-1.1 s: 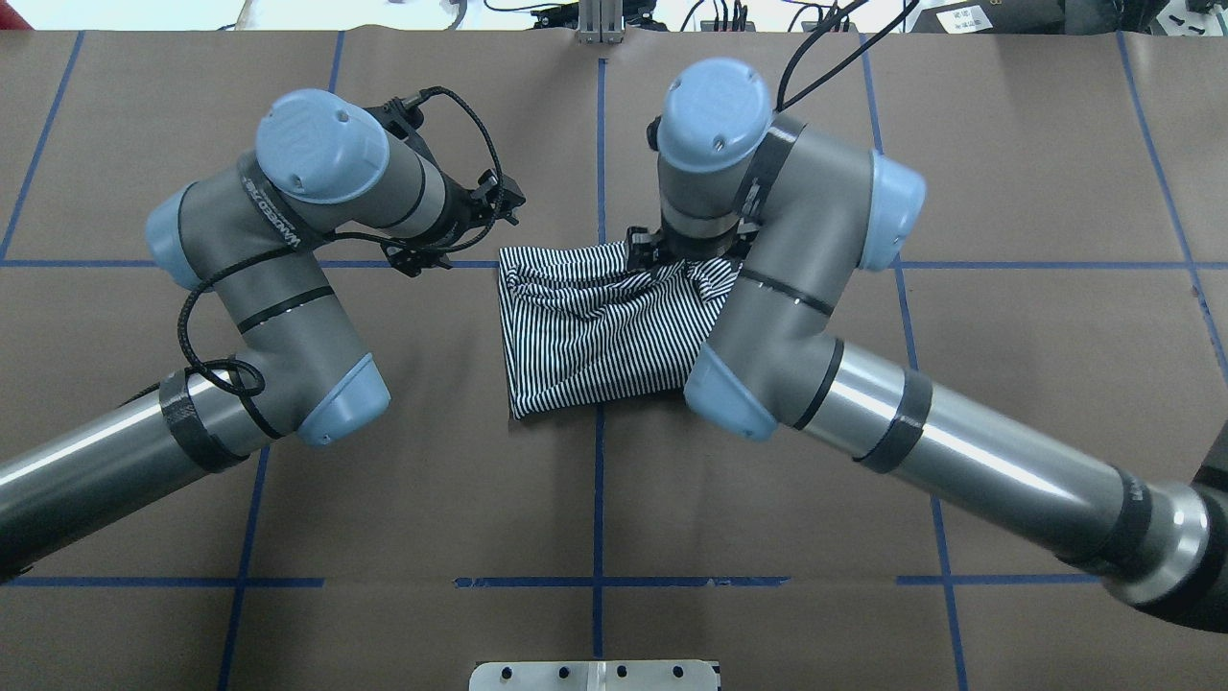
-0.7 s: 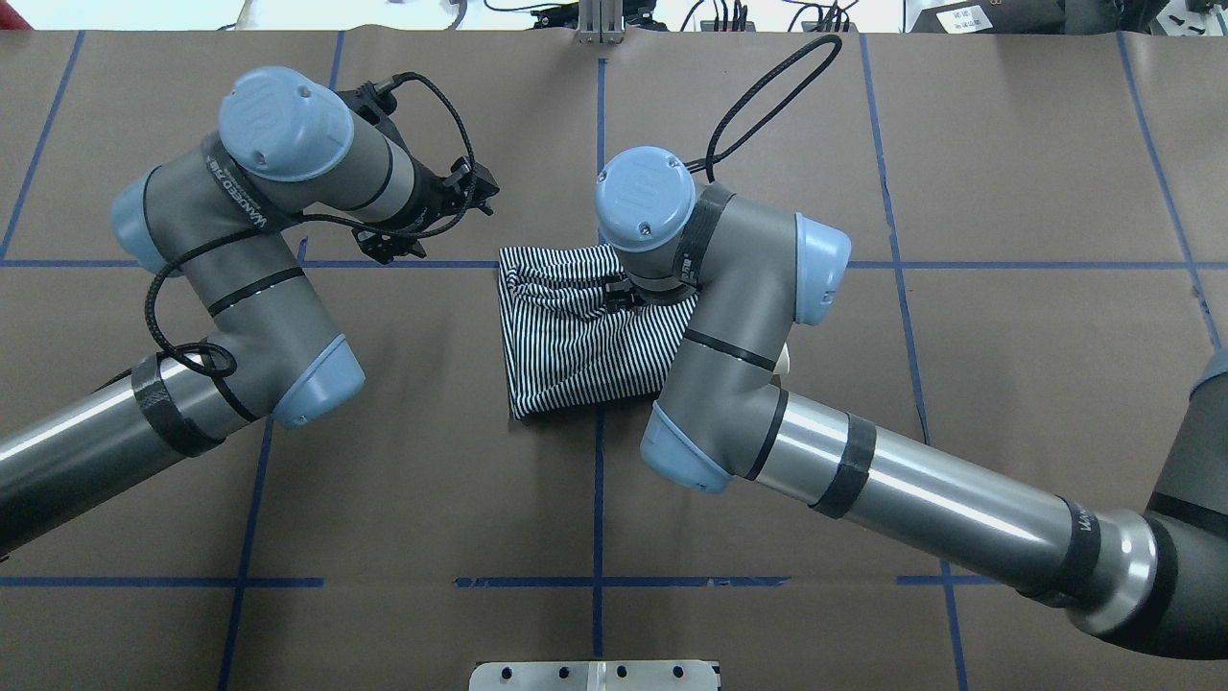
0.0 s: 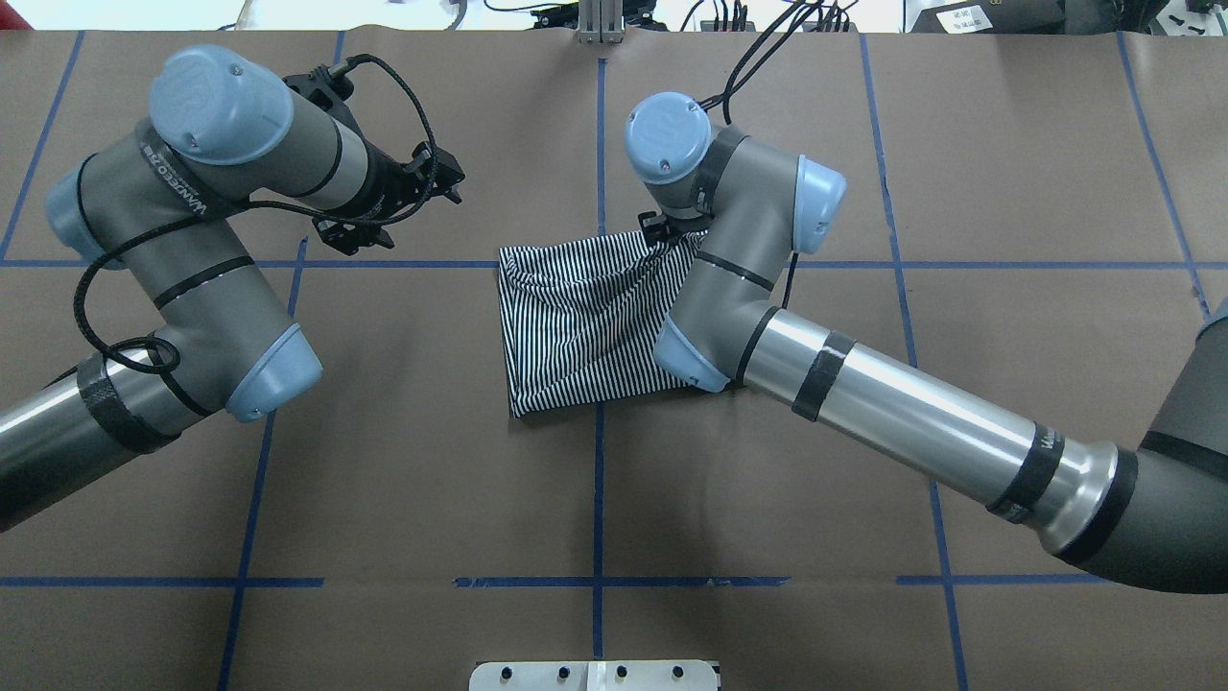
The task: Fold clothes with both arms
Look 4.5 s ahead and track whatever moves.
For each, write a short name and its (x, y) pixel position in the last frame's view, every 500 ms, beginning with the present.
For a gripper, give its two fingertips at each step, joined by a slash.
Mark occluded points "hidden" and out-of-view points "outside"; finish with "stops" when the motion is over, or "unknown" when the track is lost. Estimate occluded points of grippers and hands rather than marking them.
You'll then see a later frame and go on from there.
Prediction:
robot's left gripper: (393, 238)/(454, 197) (387, 229)/(449, 187) (271, 151)/(345, 119) outside/(46, 84) outside outside outside stops
robot's right gripper: (706, 212)/(766, 187) (758, 144)/(820, 118) (924, 78)/(993, 56) (1213, 98)/outside outside outside outside outside outside outside

